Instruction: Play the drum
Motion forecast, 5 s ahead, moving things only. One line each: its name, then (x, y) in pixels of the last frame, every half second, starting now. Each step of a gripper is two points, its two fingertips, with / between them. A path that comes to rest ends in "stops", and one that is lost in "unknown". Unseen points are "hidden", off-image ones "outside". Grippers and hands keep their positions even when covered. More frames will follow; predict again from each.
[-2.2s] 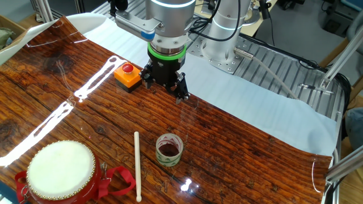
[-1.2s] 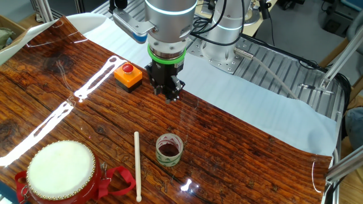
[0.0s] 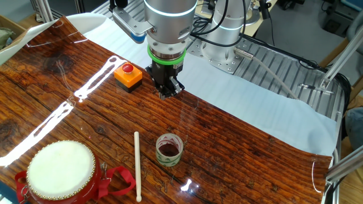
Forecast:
gripper: (164, 97)/(164, 97) (164, 97)/(164, 97) (164, 97)/(164, 97) (164, 97)/(164, 97) (163, 99)/(163, 99) (161, 107)/(161, 107) (152, 118)/(152, 118) (141, 129)/(141, 129) (134, 138)/(134, 138) (130, 143)/(130, 143) (130, 142)/(130, 142)

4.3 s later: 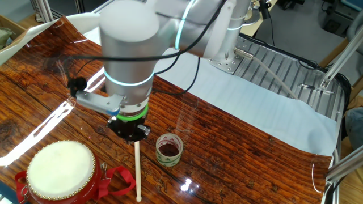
gripper: (129, 143)/(129, 143) (129, 143)/(129, 143) (132, 143)/(132, 143) (136, 142)/(133, 142) (136, 143)/(133, 142) (135, 143)/(133, 143) (135, 143)/(133, 142) (137, 143)/(132, 141) (137, 144)/(131, 142) (138, 143)/(132, 141) (138, 149)/(133, 147)

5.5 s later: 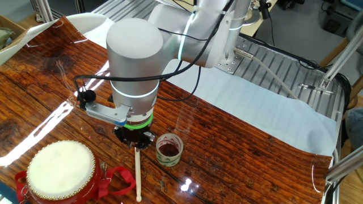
wooden drumstick: (137, 167) (137, 167) (137, 167) (137, 167) (137, 167) (137, 167) (137, 167) (135, 161) (133, 156) (132, 149) (131, 127)
gripper: (139, 150)/(133, 148) (138, 154)/(132, 152) (138, 152)/(132, 150) (138, 151)/(138, 151) (141, 152)/(136, 150) (143, 155)/(135, 152) (143, 156)/(134, 153) (140, 155)/(137, 153) (141, 149)/(137, 147) (146, 129)/(142, 128) (141, 115)/(138, 113)

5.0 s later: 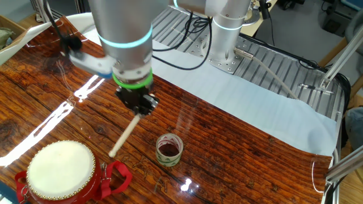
wooden drumstick: (131, 127) (123, 122) (122, 118) (120, 119) (120, 118) (119, 119) (116, 106) (115, 102) (116, 101) (118, 95) (120, 92)
gripper: (143, 117)/(140, 115) (134, 113)/(131, 111) (134, 110)/(131, 108) (133, 111)/(130, 109) (133, 111)/(130, 109) (132, 111)/(129, 109) (130, 98)/(127, 96) (129, 92)/(126, 89) (132, 93)/(129, 91) (135, 84)/(132, 82) (135, 84)/(132, 82)

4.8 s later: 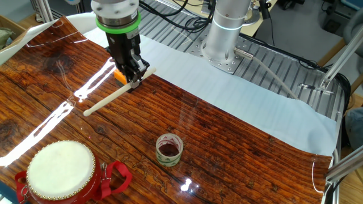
wooden drumstick: (120, 92) (119, 92) (118, 91) (101, 101) (86, 113) (84, 120) (85, 125) (86, 138) (86, 136) (81, 128) (72, 134)
gripper: (134, 85)/(131, 83) (135, 84)/(132, 82) (135, 84)/(132, 82) (117, 90)/(114, 88) (101, 107)/(98, 104) (96, 113)/(93, 110) (99, 118)/(97, 115) (102, 137)/(99, 134) (102, 127)/(99, 124) (97, 120)/(95, 117) (89, 127)/(86, 124)

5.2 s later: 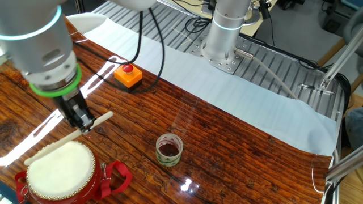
wooden drumstick: (69, 138) (71, 142) (71, 152) (75, 155) (74, 157) (72, 159) (70, 161) (65, 163) (65, 163) (62, 159) (62, 159)
gripper: (87, 131)/(84, 128) (89, 136)/(87, 133) (89, 144)/(86, 142) (92, 147)/(90, 145) (89, 152)/(86, 149) (88, 151)/(85, 148) (85, 154)/(83, 152) (82, 156)/(80, 153) (84, 156)/(81, 152) (85, 155)/(76, 143) (116, 124)/(99, 109)

